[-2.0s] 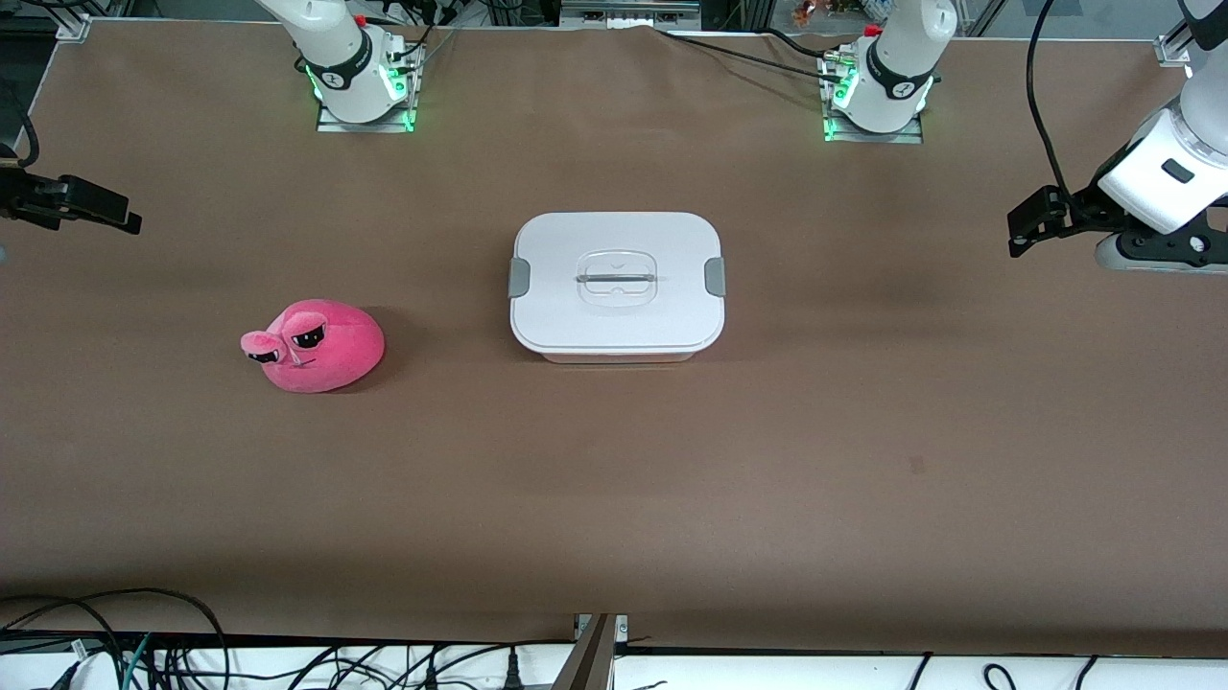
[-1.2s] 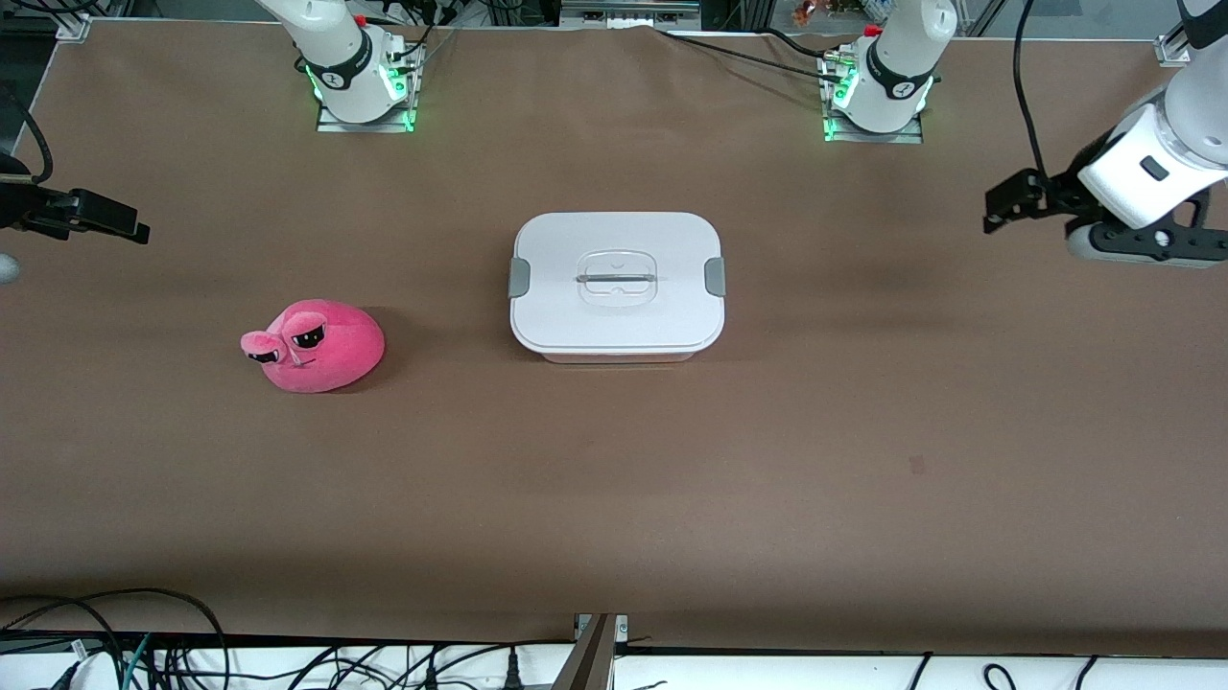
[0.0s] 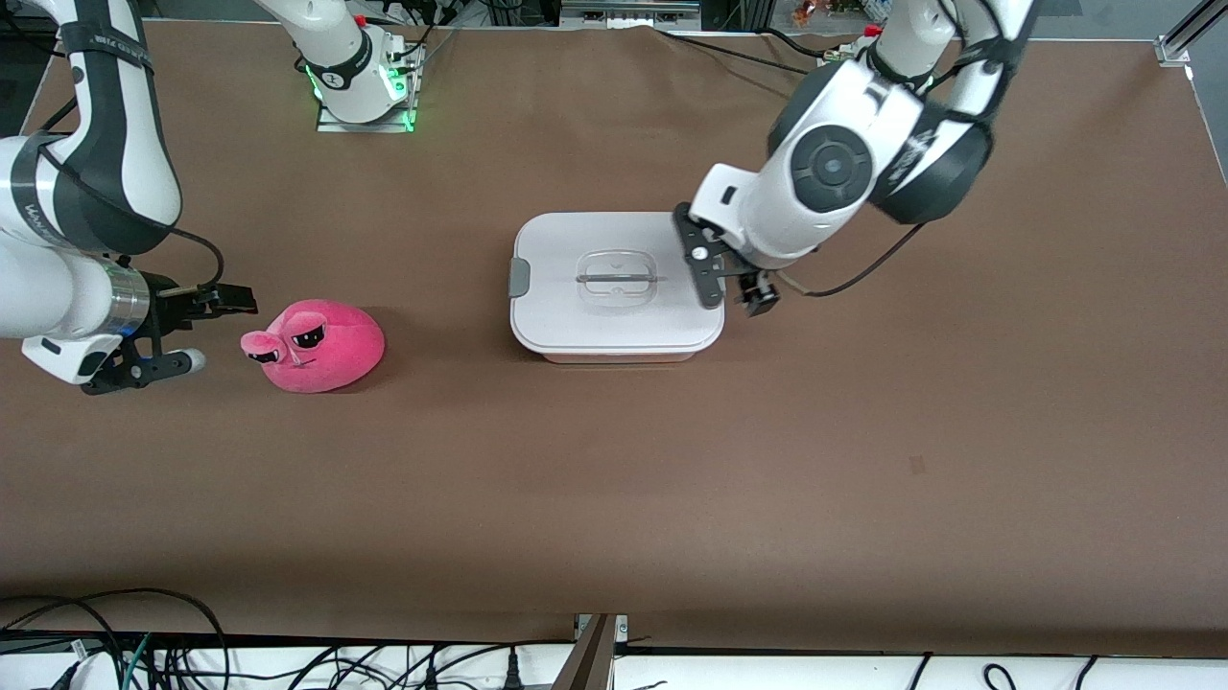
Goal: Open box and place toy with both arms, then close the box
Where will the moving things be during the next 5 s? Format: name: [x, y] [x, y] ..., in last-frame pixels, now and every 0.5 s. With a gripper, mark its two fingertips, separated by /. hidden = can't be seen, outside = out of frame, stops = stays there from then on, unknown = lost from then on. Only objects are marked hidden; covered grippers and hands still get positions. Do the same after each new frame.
pink plush toy: [317, 347] [317, 347] [318, 348] [320, 351] [322, 353] [313, 345] [344, 308] [437, 274] [495, 267] [548, 266] [607, 297]
white box lid with grey clips: [616, 282] [616, 282] [615, 281] [615, 280] [618, 270] [720, 247] [887, 267] [971, 283] [979, 298] stops
robot's left gripper: [720, 239]/[740, 298] [659, 262]/[670, 313] [637, 254]/[641, 292] [627, 270]/[627, 274] [628, 258]/[628, 262] [724, 232]/[724, 237] [898, 262]/[898, 266] [1007, 279]/[1007, 284] [995, 292]/[996, 297] stops
robot's right gripper: [190, 322]/[251, 307] [215, 330]/[272, 312] [243, 342]/[297, 323] [262, 356]/[316, 336] [283, 357]/[311, 347] [282, 350]/[290, 346] [308, 313]/[314, 309] [430, 267]/[435, 261] [503, 253]/[507, 247] [552, 257]/[575, 232] [497, 260]/[554, 221]

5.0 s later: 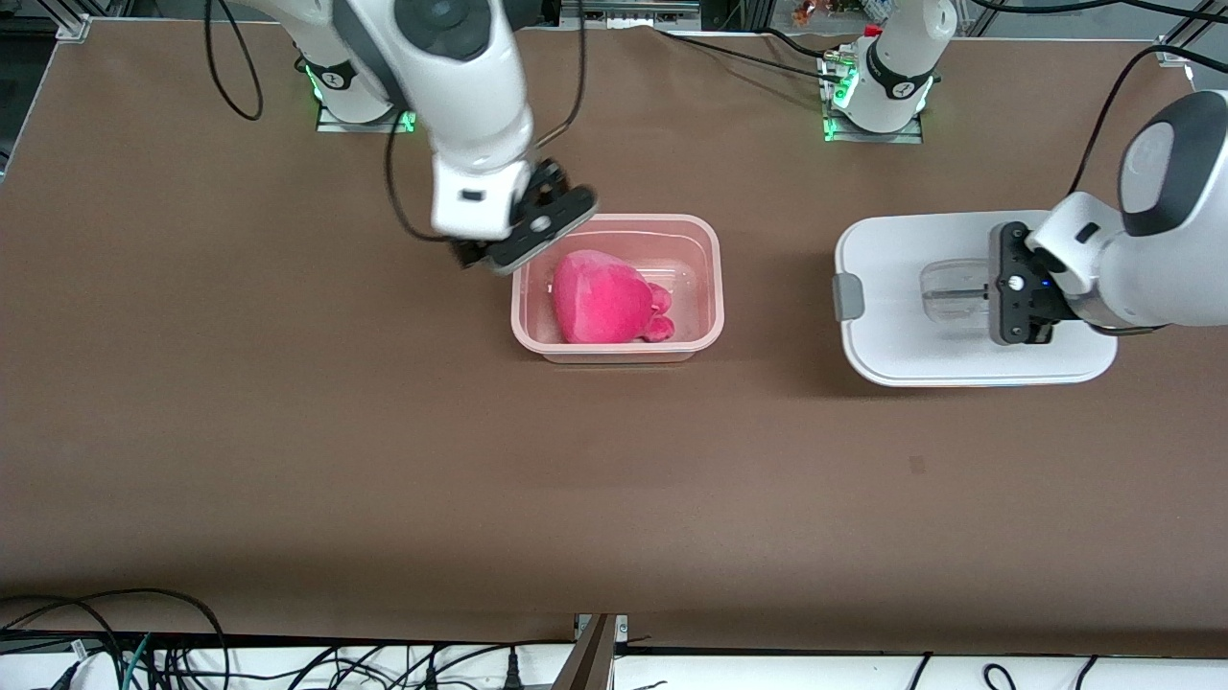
white box lid with grey clips: [975, 299] [811, 265] [664, 260] [625, 280] stops
robot's left gripper: [993, 291]/[993, 295] [829, 258]/[829, 262] [665, 249]/[665, 253] [637, 269]/[637, 273] [632, 272]/[632, 276] [625, 266]/[625, 269] [628, 269]/[628, 272] [628, 274]/[628, 278] [627, 265]/[629, 290] [693, 203]/[719, 260] [826, 249]/[882, 299]
robot's right gripper: [489, 263]/[547, 225] [266, 320]/[343, 307] [145, 320]/[220, 325] [138, 292]/[204, 301] [118, 255]/[185, 265] [117, 237]/[185, 247] [122, 241]/[189, 251] stops

